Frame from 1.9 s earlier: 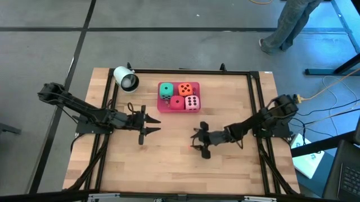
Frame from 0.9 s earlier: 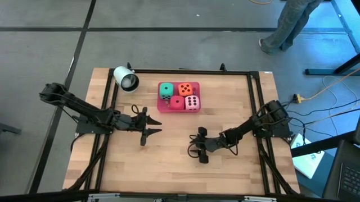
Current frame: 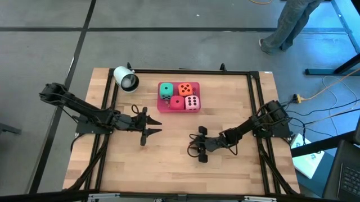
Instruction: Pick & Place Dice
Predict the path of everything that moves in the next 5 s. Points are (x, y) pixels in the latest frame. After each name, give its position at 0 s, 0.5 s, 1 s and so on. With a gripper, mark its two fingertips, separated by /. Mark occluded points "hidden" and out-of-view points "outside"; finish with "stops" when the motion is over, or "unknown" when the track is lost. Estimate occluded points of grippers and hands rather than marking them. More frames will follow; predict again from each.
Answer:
small red die: (190, 146) (190, 146) (188, 145) (194, 132) (200, 114) (199, 105) (195, 100) (188, 93) (191, 82) (193, 77) (194, 83)
robot's left gripper: (162, 126)/(162, 131) (162, 126)/(162, 131) (162, 126)/(162, 131) (162, 125)/(162, 130) (161, 112)/(162, 117) (165, 107)/(166, 111) (170, 106)/(171, 109) (175, 107)/(175, 111) stops
robot's right gripper: (190, 148)/(190, 143) (189, 147)/(189, 145) (187, 146)/(187, 144) (193, 134)/(193, 132) (203, 113)/(204, 111) (197, 106)/(198, 104) (193, 100)/(194, 98) (185, 95)/(185, 93) (190, 83)/(190, 82) (191, 76)/(191, 74) (192, 85)/(192, 83)

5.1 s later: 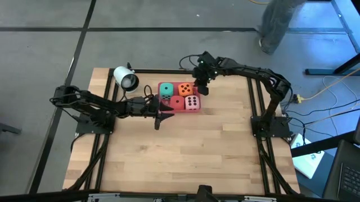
small red die: (195, 85) (195, 90) hidden hidden hidden hidden hidden (195, 93) stops
robot's left gripper: (174, 110)/(174, 114) (172, 108)/(172, 113) (171, 108)/(171, 113) (171, 108)/(171, 113) (171, 108)/(171, 113) (171, 108)/(171, 113) (169, 107)/(169, 112) (158, 101)/(159, 106) (150, 102)/(150, 106) (145, 106)/(145, 106) (143, 107)/(143, 107)
robot's right gripper: (193, 86)/(194, 84) (195, 91)/(195, 90) (194, 93)/(194, 92) (194, 94)/(194, 91) (194, 95)/(194, 88) (194, 92)/(194, 85) (194, 89)/(194, 82) (190, 86)/(190, 81) (207, 91)/(206, 90) (219, 98)/(219, 98) (219, 108)/(219, 108)

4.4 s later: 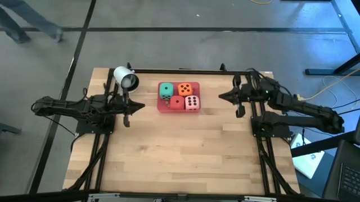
robot's left gripper: (146, 106)/(146, 106) (143, 107)/(143, 107) (143, 108)/(143, 108) (143, 108)/(143, 108) (143, 107)/(143, 107) (142, 108)/(142, 108) (142, 112)/(142, 113) stops
robot's right gripper: (218, 96)/(218, 96) (218, 106)/(218, 106) (219, 116)/(219, 116) (224, 116)/(224, 116) (228, 114)/(228, 114) stops

